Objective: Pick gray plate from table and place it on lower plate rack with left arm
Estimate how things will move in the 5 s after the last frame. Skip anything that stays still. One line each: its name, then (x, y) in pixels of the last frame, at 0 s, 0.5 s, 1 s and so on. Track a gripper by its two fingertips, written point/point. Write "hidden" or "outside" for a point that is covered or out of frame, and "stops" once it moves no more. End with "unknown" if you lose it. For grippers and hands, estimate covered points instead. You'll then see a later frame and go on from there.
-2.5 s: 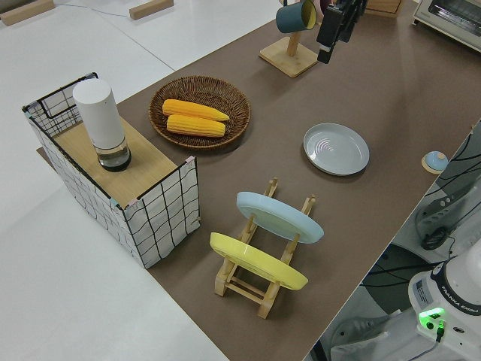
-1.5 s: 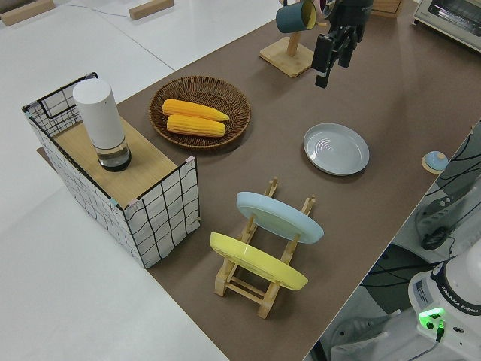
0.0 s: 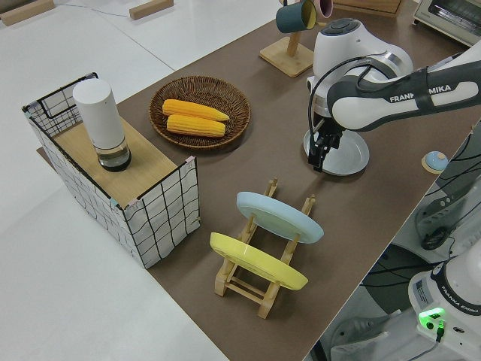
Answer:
gray plate: (336, 150) (336, 150) (336, 150) (333, 148) (330, 146) (324, 142) (316, 138) (307, 148) (302, 159) (300, 168) (299, 176)
robot's left gripper: (333, 147)/(318, 168) (327, 153)/(315, 173) (323, 160)/(317, 172) (320, 166)/(319, 169) (319, 165)/(318, 165) (318, 147)/(317, 148) (310, 141)/(310, 141) (305, 146)/(305, 146) (297, 148)/(297, 148) (301, 162)/(301, 162) (301, 163)/(301, 163)

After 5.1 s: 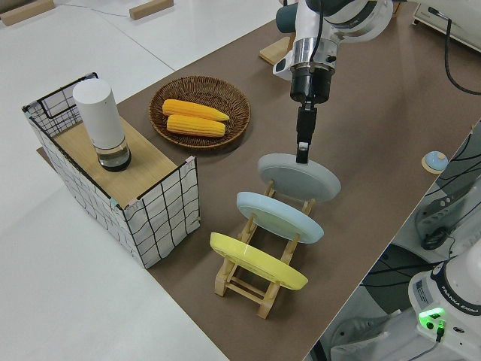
robot's left gripper: (301, 163)/(301, 163) (299, 162)/(299, 161) (298, 155)/(298, 155) (297, 152)/(297, 152) (298, 152)/(298, 151) (299, 160)/(299, 160) (306, 159)/(307, 152) (315, 114)/(318, 117) (335, 61)/(338, 74) (348, 48)/(332, 68) (350, 38)/(327, 58)

